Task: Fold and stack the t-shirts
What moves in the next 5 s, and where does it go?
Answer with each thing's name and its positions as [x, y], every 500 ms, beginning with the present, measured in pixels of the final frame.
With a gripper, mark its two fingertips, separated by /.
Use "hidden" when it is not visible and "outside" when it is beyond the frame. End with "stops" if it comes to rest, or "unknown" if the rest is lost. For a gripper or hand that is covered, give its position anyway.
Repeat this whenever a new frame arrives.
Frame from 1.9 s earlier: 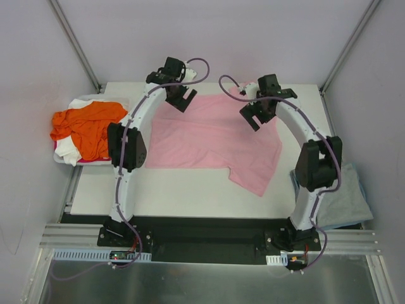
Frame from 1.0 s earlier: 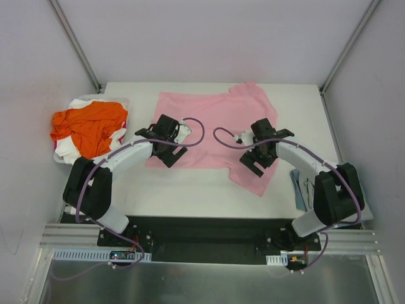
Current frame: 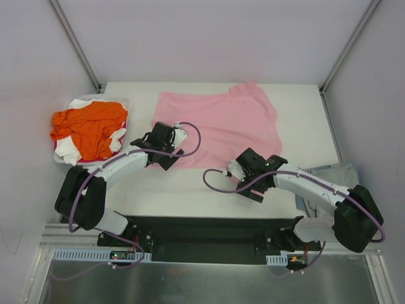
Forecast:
robot's left gripper: [152, 147]/[167, 161] [152, 147]/[166, 162] [150, 149]/[164, 163] [150, 155]/[164, 170] [148, 158]/[162, 173] [148, 158]/[162, 173] [148, 158]/[162, 173] [148, 158]/[162, 173] [148, 156]/[162, 170] [149, 158]/[163, 171] [151, 161]/[163, 172]
robot's right gripper: [257, 197]/[264, 177] [260, 205]/[264, 186] [259, 203]/[262, 185] [259, 201]/[264, 183] [260, 200]/[264, 182] [260, 199]/[264, 183] [259, 199]/[263, 185] [259, 192]/[261, 186] stops

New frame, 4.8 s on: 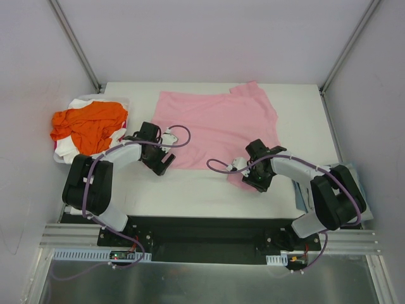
robot's left gripper: [150, 161]/[163, 173] [154, 163]/[159, 167] [156, 165]/[157, 165] [155, 164]/[156, 165] [154, 152]/[154, 153] [151, 154]/[152, 155] [154, 157]/[155, 158] [153, 160]/[154, 161] [154, 152]/[155, 152] stops
robot's right gripper: [260, 191]/[261, 187] [260, 191]/[262, 187] [261, 190]/[261, 189] [260, 185]/[260, 185] [262, 170]/[262, 170] [269, 173]/[269, 173] [268, 182]/[268, 182] [266, 180]/[266, 180] [268, 168]/[268, 168] [267, 154]/[267, 154] [264, 142]/[264, 142]

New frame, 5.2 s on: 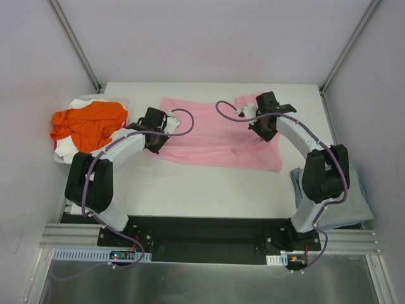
robot's left gripper: [155, 148]/[156, 148] [156, 136]/[157, 137] [156, 135]/[157, 136] [155, 135]/[156, 136] [155, 138]/[156, 138] [156, 133]/[157, 134] [154, 128]/[158, 132] [151, 127]/[158, 133] [152, 118]/[159, 124] stops
robot's right gripper: [266, 139]/[266, 139] [265, 133]/[265, 133] [266, 135]/[266, 135] [266, 135]/[266, 135] [267, 134]/[267, 134] [266, 132]/[266, 132] [267, 132]/[267, 132] [267, 132]/[267, 132] [267, 129]/[267, 129] stops

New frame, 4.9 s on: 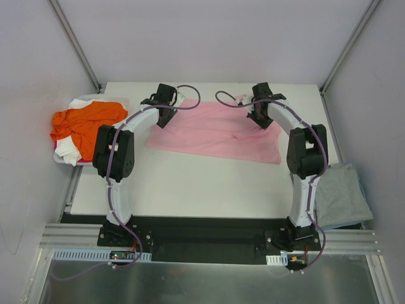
robot's left gripper: [152, 118]/[159, 123] [151, 124]/[157, 130] [151, 124]/[157, 129] [151, 123]/[156, 129] [151, 124]/[157, 130] [145, 124]/[151, 129] [141, 123]/[150, 130] stops
robot's right gripper: [266, 127]/[266, 127] [266, 127]/[266, 127] [265, 127]/[268, 124] [262, 130]/[267, 125] [247, 133]/[250, 128] [246, 137]/[249, 132] [245, 144]/[250, 136] [245, 143]/[249, 136] [247, 138]/[249, 135] [247, 132]/[248, 130] [249, 128]/[251, 125]

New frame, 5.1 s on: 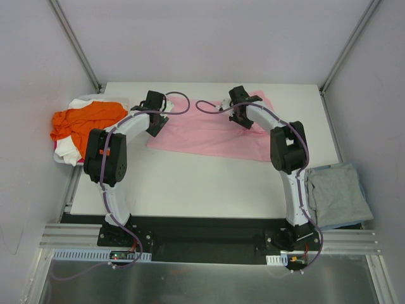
robot's right gripper: [250, 127]/[252, 124] [250, 121]/[252, 118] [250, 120]/[252, 117] [253, 121]/[255, 117] [253, 133]/[255, 130] [252, 136]/[253, 134] [255, 133]/[257, 131] [255, 135]/[258, 130] [255, 132]/[258, 128] [257, 126]/[257, 126] [255, 124]/[258, 120]

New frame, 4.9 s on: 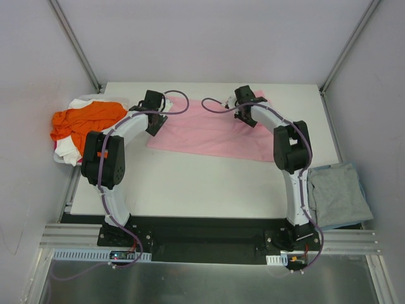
pink t-shirt: [218, 128] [218, 128] [218, 128] [218, 128] [218, 128] [218, 128] [218, 128] [218, 128] [218, 128] [219, 132] [220, 143]
robot's left gripper: [142, 125]/[150, 131] [142, 125]/[150, 131] [142, 126]/[151, 132] [147, 124]/[157, 131] [158, 117]/[172, 128] [156, 125]/[172, 136] [158, 124]/[174, 135] [157, 129]/[173, 139] [157, 132]/[173, 143] [157, 135]/[173, 146] [155, 147]/[170, 157]
robot's right gripper: [255, 124]/[257, 120] [255, 119]/[258, 114] [255, 123]/[261, 114] [255, 117]/[265, 106] [251, 136]/[263, 122] [249, 147]/[262, 135] [249, 153]/[261, 142] [249, 153]/[261, 143] [249, 154]/[261, 143] [249, 156]/[262, 145] [253, 168]/[265, 157]

